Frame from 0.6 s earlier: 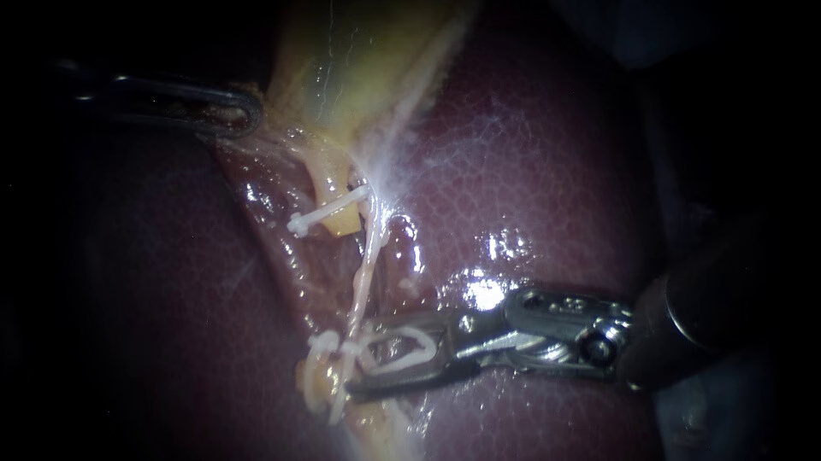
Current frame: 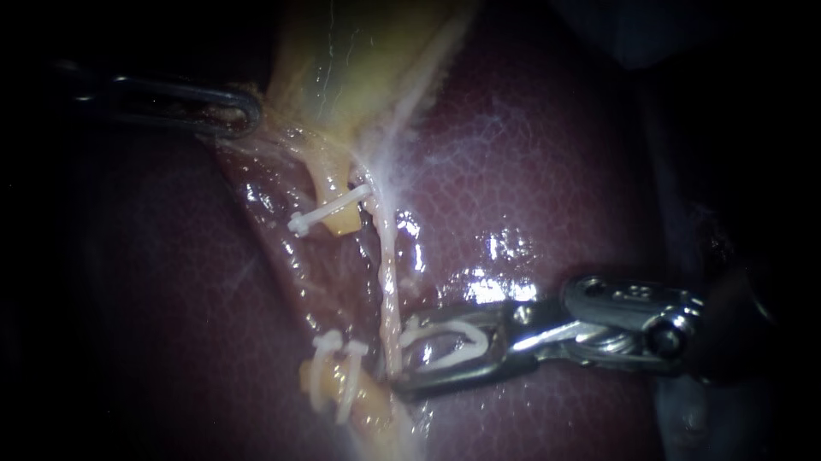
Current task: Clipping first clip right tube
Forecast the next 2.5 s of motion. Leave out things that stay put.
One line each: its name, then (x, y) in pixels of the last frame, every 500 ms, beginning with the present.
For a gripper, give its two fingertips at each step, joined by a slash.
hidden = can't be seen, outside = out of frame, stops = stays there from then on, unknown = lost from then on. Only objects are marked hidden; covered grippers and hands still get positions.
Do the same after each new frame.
white surgical clip: (445, 348) (452, 338) (405, 348) (392, 361) (388, 374) (385, 385)
right gripper: (404, 324)/(393, 385) (417, 310)/(405, 371) (366, 326)/(360, 382) (350, 347)/(347, 394) (348, 370)/(344, 400) (344, 384)/(342, 408)

